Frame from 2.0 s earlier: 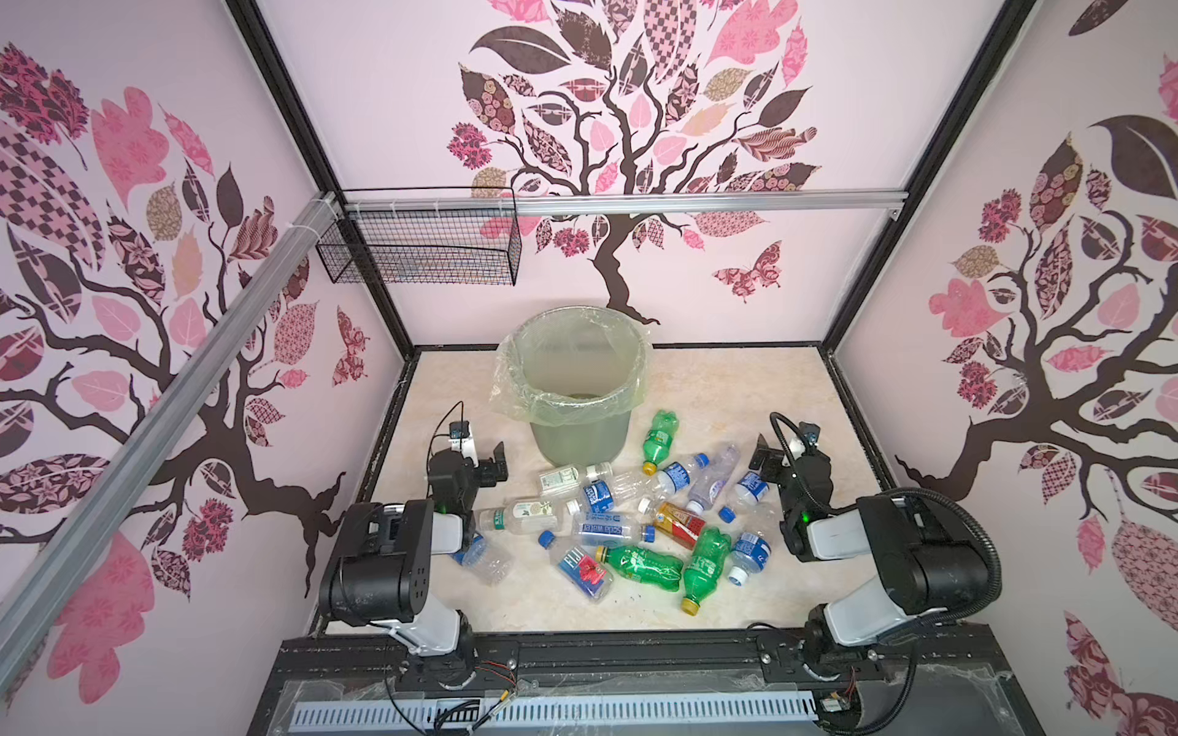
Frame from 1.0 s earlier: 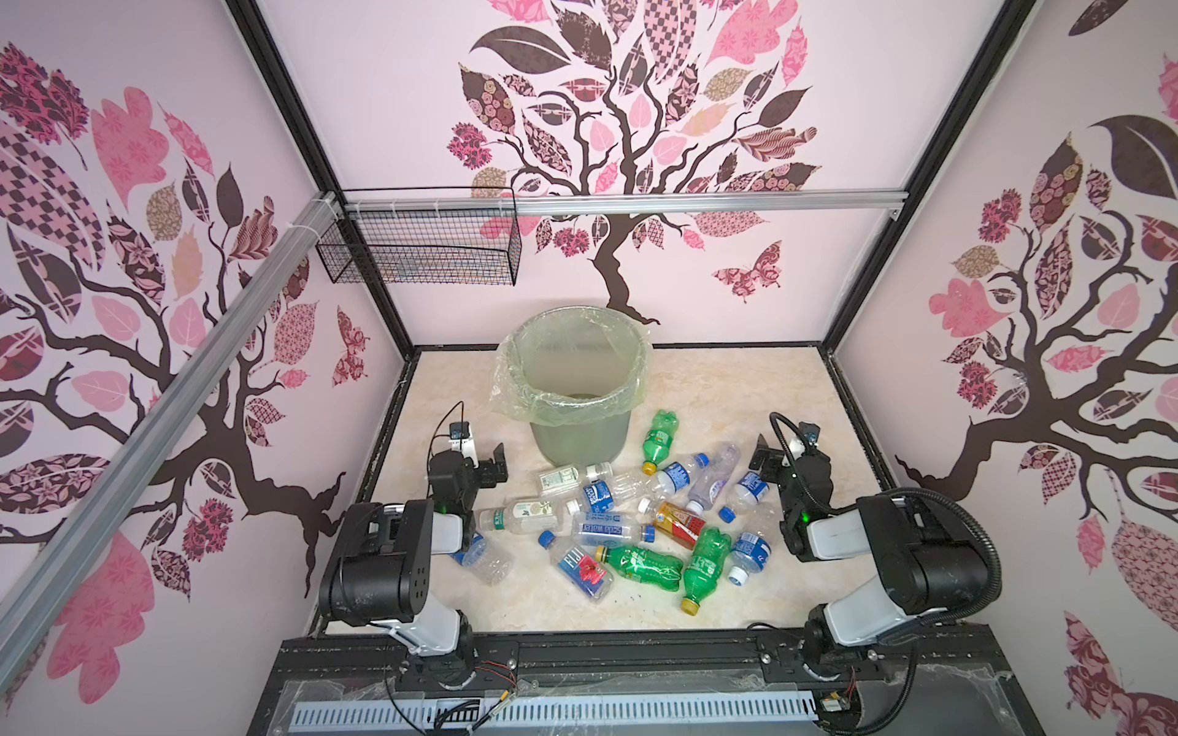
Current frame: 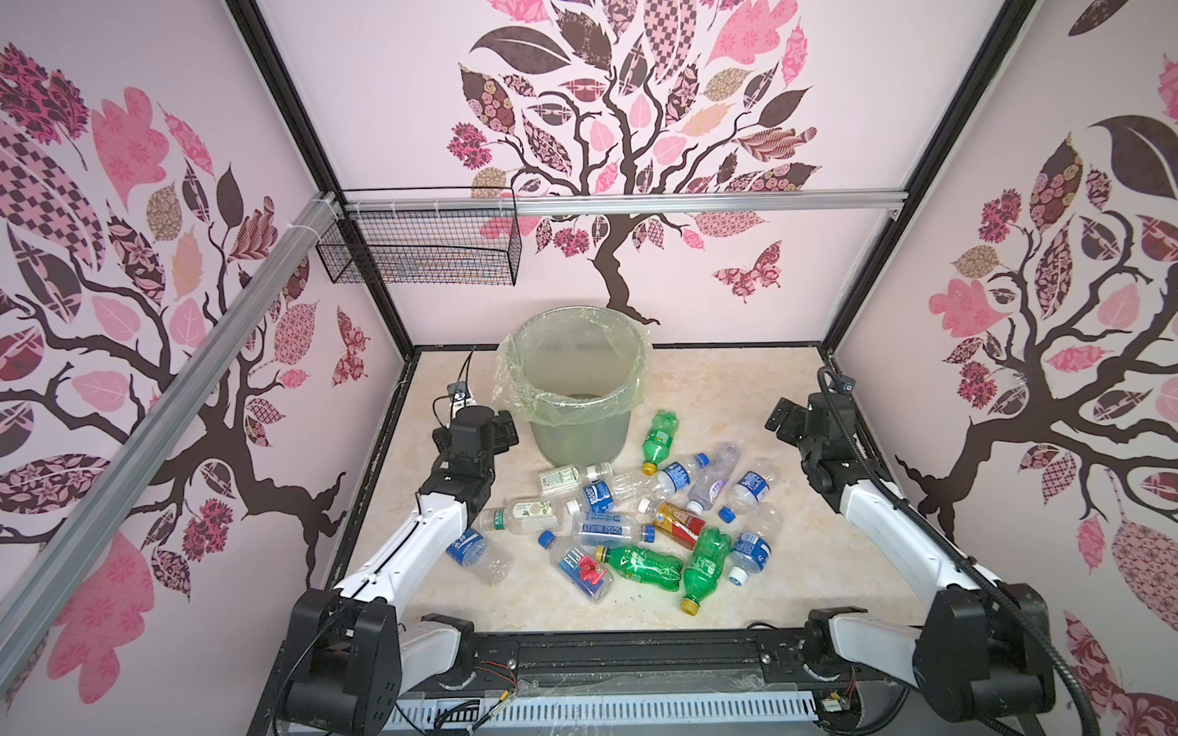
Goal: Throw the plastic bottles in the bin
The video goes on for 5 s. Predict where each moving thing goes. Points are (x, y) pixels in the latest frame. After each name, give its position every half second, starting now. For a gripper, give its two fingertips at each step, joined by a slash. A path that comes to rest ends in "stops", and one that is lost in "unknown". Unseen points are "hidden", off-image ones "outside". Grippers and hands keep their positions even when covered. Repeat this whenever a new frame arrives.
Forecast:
white-capped bottle with blue label: (753, 545) (753, 545) (753, 545) (754, 546) (760, 541) (768, 486) (755, 432) (661, 340) (565, 370) hidden hidden
left gripper: (473, 410)/(508, 410) (478, 430)/(511, 430) (483, 449)/(513, 449) (490, 452)/(520, 454) (483, 449)/(514, 450) (479, 451)/(510, 453) (464, 454)/(493, 456) (455, 458)/(484, 458) (453, 481)/(482, 477) (467, 525)/(494, 509) (475, 564)/(503, 543)
right gripper: (779, 401)/(810, 403) (768, 440)/(788, 455) (757, 480)/(766, 507) (751, 510)/(767, 541) (751, 515)/(775, 538) (753, 460)/(775, 478) (738, 414)/(760, 443) (640, 320)/(666, 350) (621, 348)/(649, 376) (668, 388)/(693, 419) (689, 402)/(711, 435)

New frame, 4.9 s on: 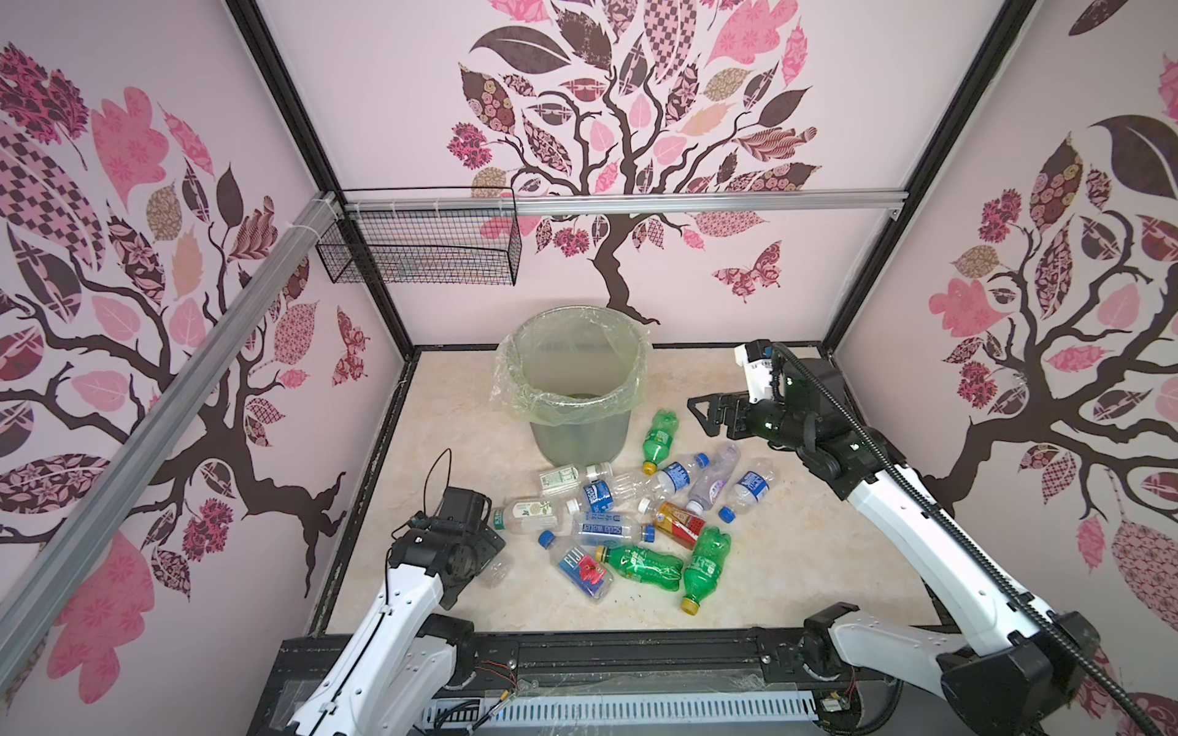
white-capped bottle with blue label: (477, 554) (477, 557) (462, 535) (469, 455) (480, 383) (525, 343) (568, 390) (580, 403) stops
blue-capped bottle with blue label: (747, 489) (747, 489) (747, 489) (747, 489) (747, 489) (747, 489) (747, 489) (748, 489) (753, 488) (760, 489) (762, 458)
left gripper: (475, 561)/(503, 541) (477, 574)/(504, 549) (471, 550)/(499, 530) (469, 472)/(501, 462) (477, 404)/(514, 398) (499, 356)/(531, 350) (484, 381)/(511, 374) (484, 442)/(508, 439) (484, 454)/(510, 451) stops
right gripper: (688, 401)/(710, 434) (692, 404)/(714, 437) (707, 405)/(722, 436) (729, 434)/(734, 466) (745, 459)/(743, 492) (746, 465)/(742, 498) (741, 473)/(739, 506) (743, 467)/(740, 498) (742, 464)/(740, 493) (747, 466)/(747, 495) (751, 443)/(755, 469)

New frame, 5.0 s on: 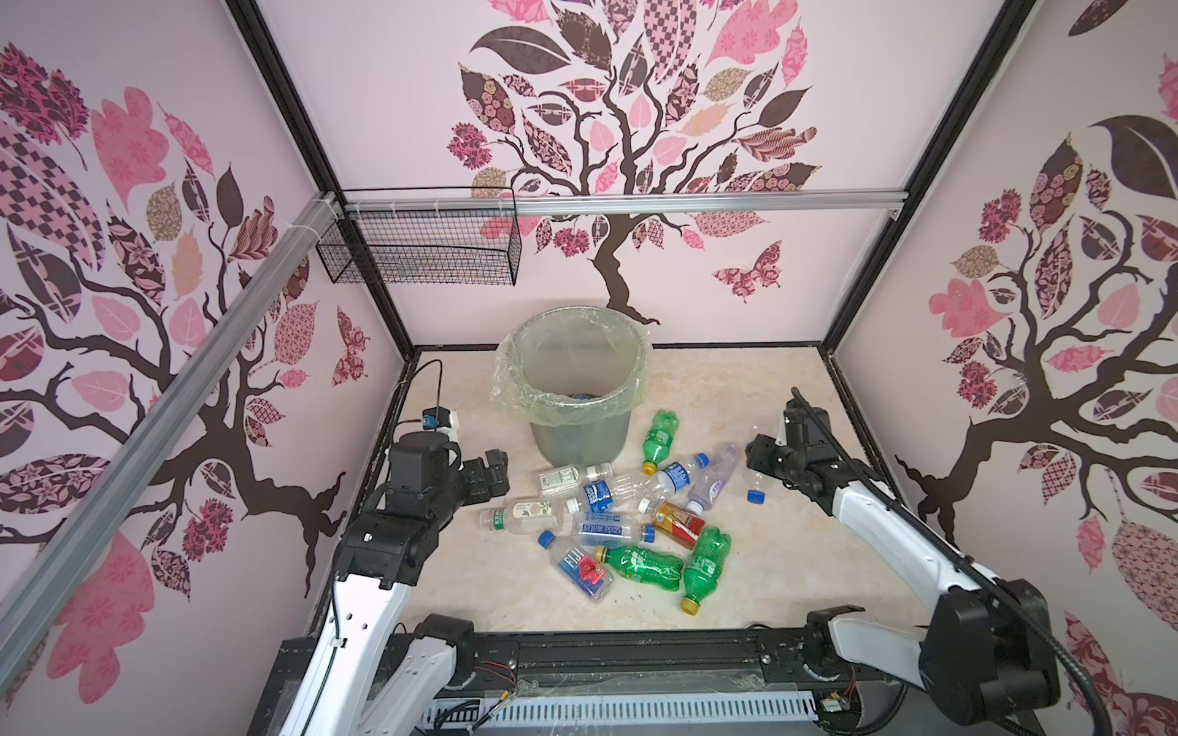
blue-capped bottle with blue label: (762, 458) (748, 432) (667, 347) (598, 362) (576, 398) stops
clear lilac-tinted bottle: (714, 477) (714, 477) (714, 477) (714, 477) (714, 477) (715, 477) (718, 478) (725, 478) (735, 468) (737, 444) (729, 416)
right gripper: (751, 443)/(755, 469) (731, 416)/(749, 447) (645, 336)/(670, 366) (624, 334)/(645, 363) (684, 394)/(692, 422) (723, 452)/(719, 482) (718, 456)/(716, 483) (717, 461)/(718, 485) (725, 453)/(727, 476) (725, 434)/(734, 459) (712, 410)/(738, 445)

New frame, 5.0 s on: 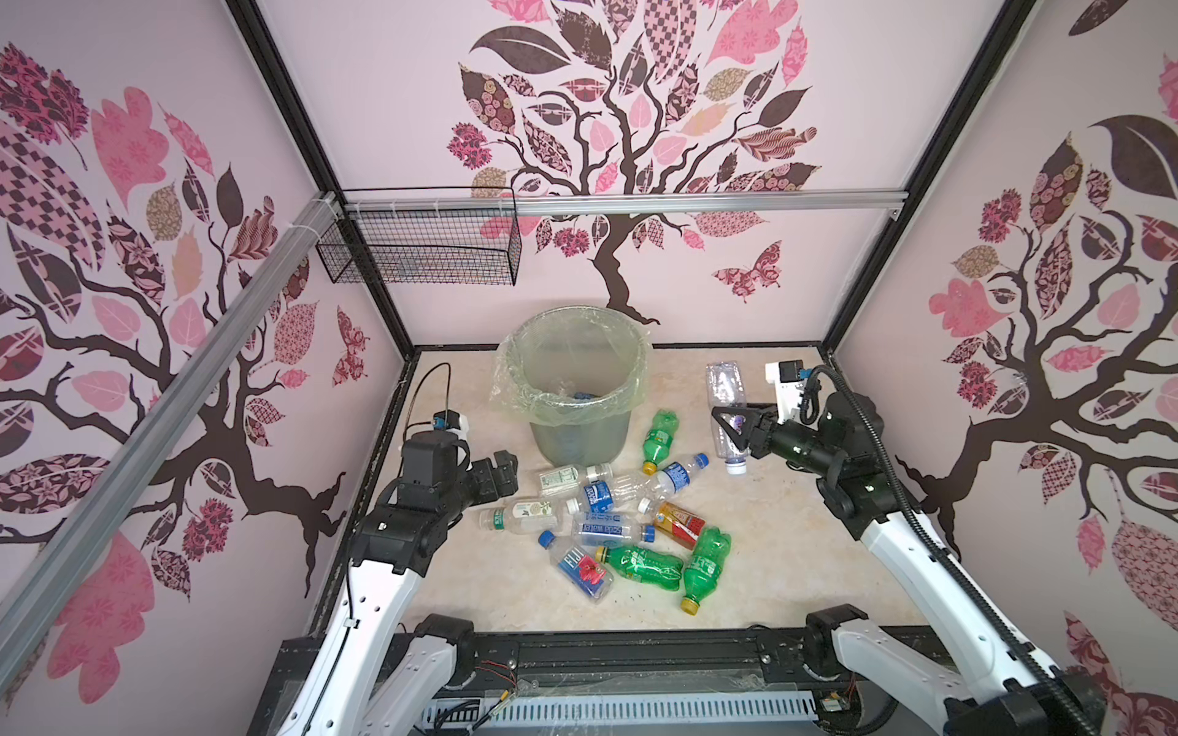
clear lilac-tinted bottle: (729, 416) (692, 339) (592, 377) (576, 380) stops
left gripper: (491, 454)/(517, 456) (490, 461)/(514, 461) (488, 468)/(512, 469) (500, 478)/(520, 499) (508, 492)/(530, 519) (522, 489)/(542, 515) (516, 483)/(536, 508) (515, 479)/(533, 506) (516, 471)/(531, 499) (517, 471)/(532, 500) (523, 477)/(536, 508)
right gripper: (712, 410)/(738, 445) (677, 337)/(706, 369) (621, 329)/(651, 358) (658, 350)/(690, 387) (677, 393)/(706, 426) (682, 409)/(710, 442) (684, 413)/(710, 446) (685, 418)/(712, 450) stops

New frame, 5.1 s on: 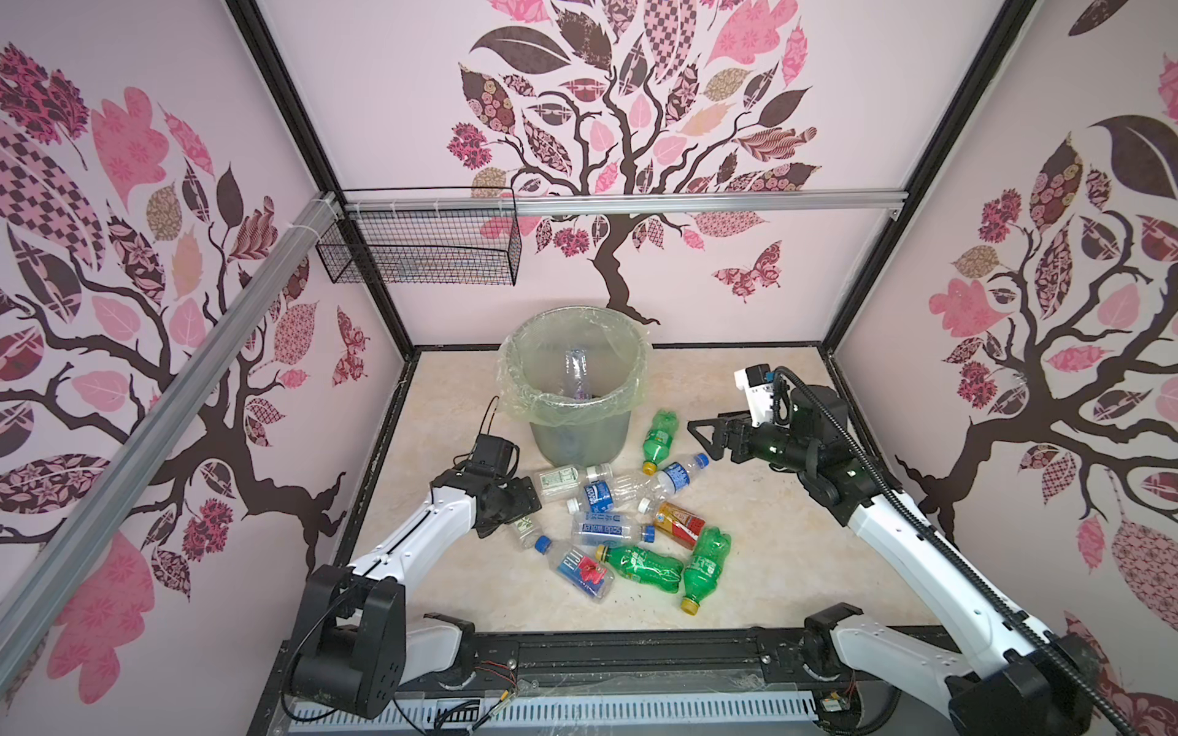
clear bottle with green neck: (513, 517) (512, 512) (468, 484) (444, 442) (495, 354) (578, 362) (582, 397) hidden hidden hidden hidden
green bottle with yellow cap: (659, 440) (659, 440) (659, 440) (659, 440) (659, 440) (659, 440) (659, 440) (659, 440) (659, 439) (663, 432) (684, 414)
left gripper: (525, 478)/(537, 510) (521, 489)/(534, 515) (480, 466)/(497, 493) (442, 453)/(469, 447) (485, 367)/(515, 359) (547, 309)/(569, 320) (479, 379)/(508, 370) (473, 425)/(499, 418) (466, 463)/(490, 457) stops
right gripper: (688, 425)/(714, 458) (688, 431)/(714, 464) (688, 432)/(714, 466) (687, 442)/(712, 473) (688, 449)/(714, 481) (692, 460)/(716, 491) (683, 453)/(701, 476) (664, 435)/(682, 455) (649, 422)/(666, 438) (650, 418)/(670, 434) (674, 399)/(691, 417)

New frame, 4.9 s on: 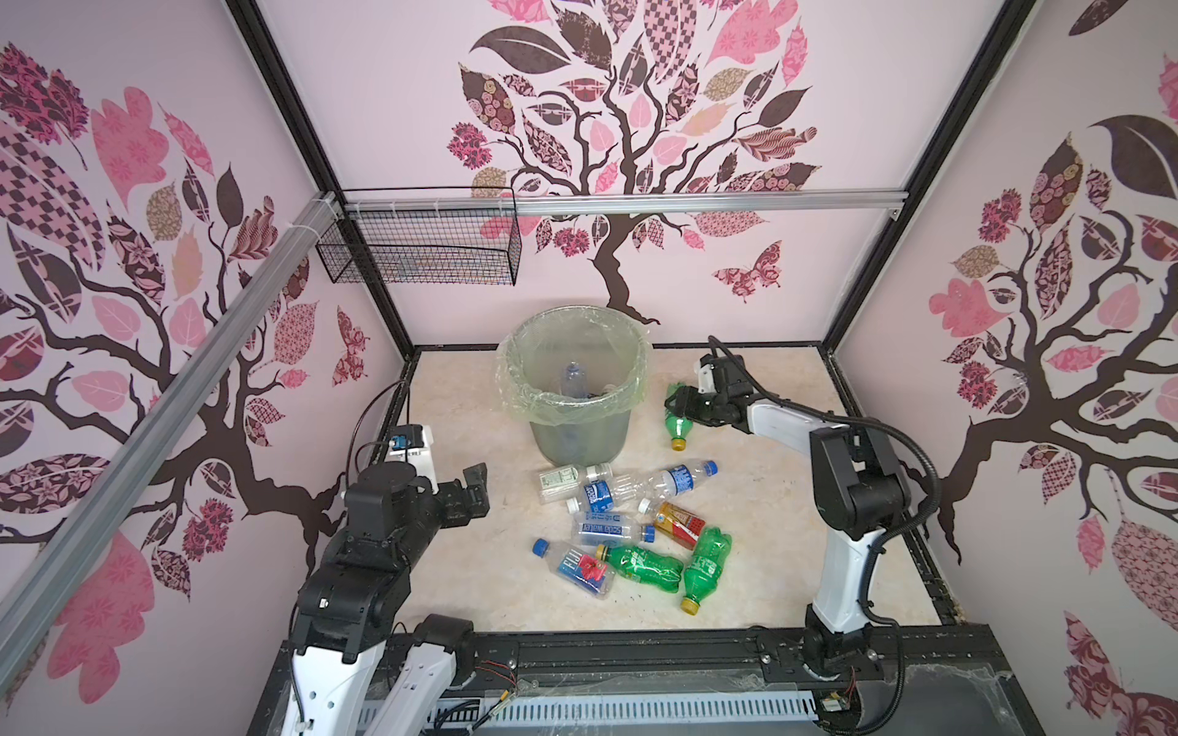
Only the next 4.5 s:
green bottle with yellow cap: (677, 414) (710, 414) (715, 403) (641, 374) (593, 375) (589, 392) stops
left gripper: (464, 471)/(486, 466) (479, 467)/(504, 464) (485, 463)/(511, 461) (490, 464)/(518, 465) (502, 474)/(531, 480) (520, 497)/(545, 513) (542, 528)/(559, 554) (567, 528)/(584, 555) (564, 563)/(589, 554) (551, 578)/(579, 566)
right gripper: (668, 399)/(685, 416) (696, 399)/(714, 421) (697, 390)/(718, 417) (637, 350)/(661, 378) (636, 349)/(662, 384) (683, 388)/(705, 428) (708, 423)/(720, 460) (715, 423)/(724, 462) stops

